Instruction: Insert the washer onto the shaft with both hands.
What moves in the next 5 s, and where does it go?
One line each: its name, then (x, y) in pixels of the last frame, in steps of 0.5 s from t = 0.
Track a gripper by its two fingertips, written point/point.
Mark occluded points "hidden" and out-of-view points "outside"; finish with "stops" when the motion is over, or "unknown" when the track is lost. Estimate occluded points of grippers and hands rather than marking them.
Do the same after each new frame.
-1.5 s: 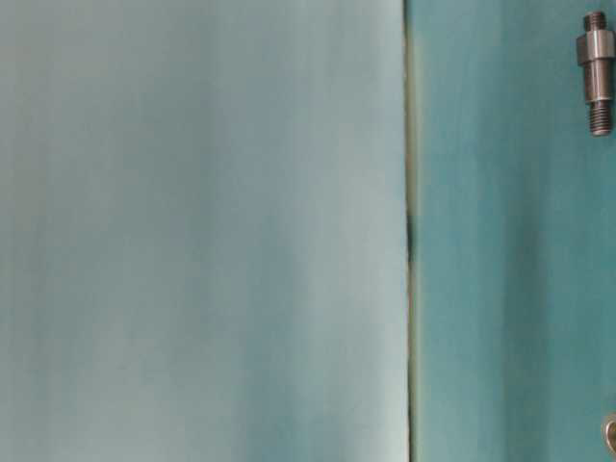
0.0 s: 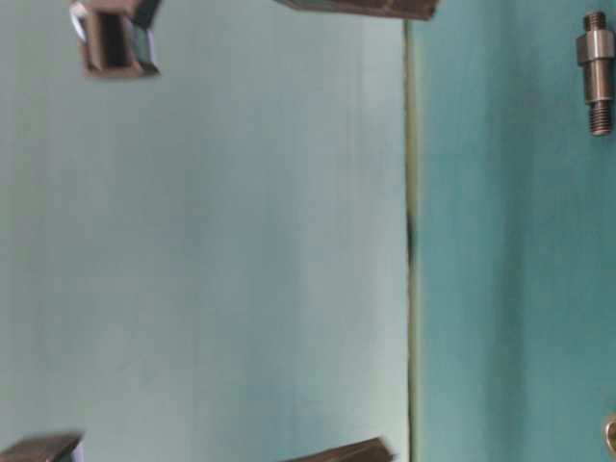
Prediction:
left gripper: (387, 447)/(395, 457) (422, 448)/(429, 459) (456, 450)/(462, 460) (480, 449)/(491, 460) (480, 447)/(523, 460) (502, 443)/(546, 460) (547, 443)/(594, 460) (582, 435)/(614, 460) (599, 424)/(614, 456) stops
right gripper: (429, 10)/(436, 5) (468, 25)/(474, 19) (506, 41)/(513, 33) (530, 57)/(549, 40) (530, 68)/(600, 23) (529, 72)/(595, 34) (524, 86)/(589, 53) (537, 70)/(605, 36) (559, 65)/(614, 38) (570, 61)/(614, 36) (574, 60)/(614, 35)

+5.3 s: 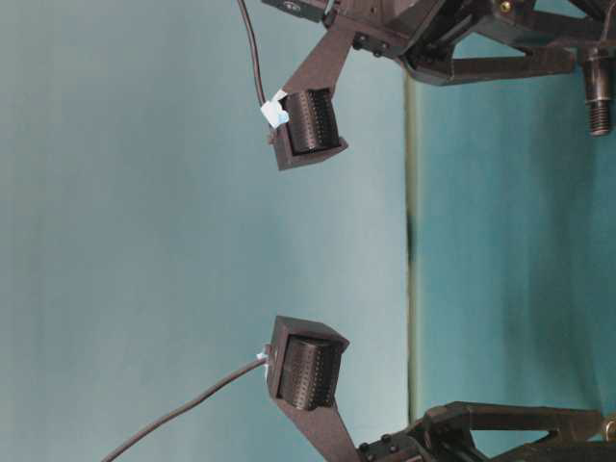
threaded steel shaft: (598, 73) (598, 73) (598, 73) (598, 73) (597, 73) (593, 74) (591, 75) (592, 69) (591, 66) (584, 71) (572, 80)
metal ring washer: (613, 434) (613, 434) (614, 434) (614, 434) (614, 434) (614, 434) (614, 434) (608, 432) (591, 412) (567, 380) (545, 348)
left gripper: (603, 422)/(614, 454) (606, 423)/(614, 451) (609, 425)/(614, 447) (612, 426)/(614, 444) (612, 427)/(614, 444) (612, 427)/(614, 445) (612, 427)/(614, 445) (608, 425)/(614, 442) (595, 407)/(608, 423) (575, 378)/(590, 391) (553, 348)/(566, 358)
right gripper: (576, 62)/(614, 37) (578, 61)/(614, 37) (580, 61)/(614, 38) (583, 60)/(614, 39) (589, 59)/(614, 45) (595, 57)/(614, 48) (597, 57)/(614, 48) (597, 51)/(614, 41) (596, 46)/(614, 36) (593, 47)/(613, 39) (587, 53)/(606, 48)

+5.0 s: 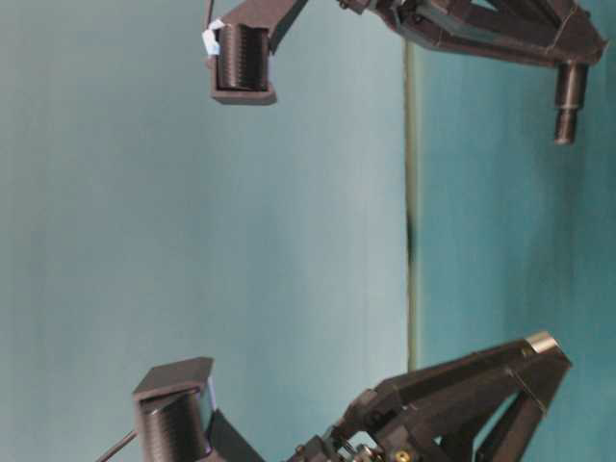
threaded steel shaft: (572, 80) (581, 92) (566, 100) (556, 107) (547, 115) (540, 120) (535, 128) (537, 132) (540, 132) (549, 131) (552, 138)
metal ring washer: (545, 347) (492, 300) (478, 269) (484, 243) (489, 216) (495, 204) (497, 192) (510, 182) (522, 169) (529, 165) (536, 170)
left gripper: (552, 347)/(565, 357) (500, 299)/(511, 305) (485, 266)/(495, 268) (490, 239)/(500, 239) (495, 212)/(504, 210) (500, 200)/(510, 197) (503, 188)/(513, 183) (515, 178)/(526, 172) (526, 164)/(537, 156) (533, 160)/(544, 151) (541, 164)/(553, 156)
right gripper: (587, 53)/(605, 48) (596, 64)/(614, 61) (589, 69)/(609, 67) (581, 79)/(600, 78) (573, 89)/(592, 89) (565, 95)/(584, 96) (562, 103)/(580, 104) (564, 107)/(582, 107) (568, 106)/(587, 106) (576, 105)/(594, 104) (576, 114)/(595, 116)

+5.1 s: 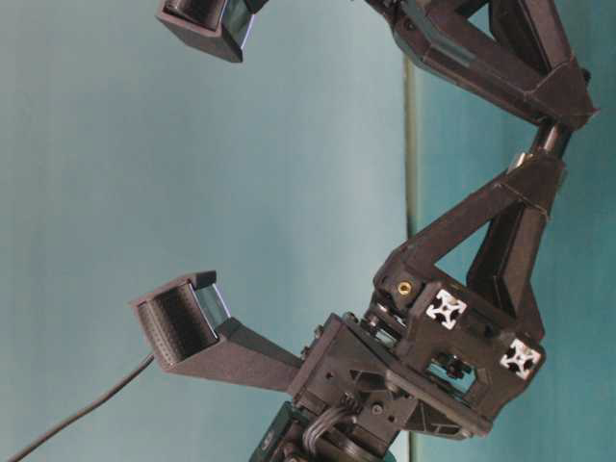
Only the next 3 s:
threaded steel shaft: (552, 140) (545, 154) (545, 154) (565, 147) (614, 82) hidden hidden
metal ring washer: (537, 170) (542, 160) (542, 160) (563, 152) (614, 100) hidden hidden
left gripper: (542, 165)/(554, 157) (547, 153)/(559, 144) (546, 154)/(559, 145) (496, 204)/(535, 195) (477, 308)/(517, 317) (486, 349)/(527, 367) (509, 372)/(554, 394)
right gripper: (577, 115)/(595, 117) (564, 130)/(581, 135) (564, 130)/(582, 135) (581, 120)/(599, 125) (614, 69)/(614, 71) (614, 48)/(614, 41) (608, 47)/(614, 19)

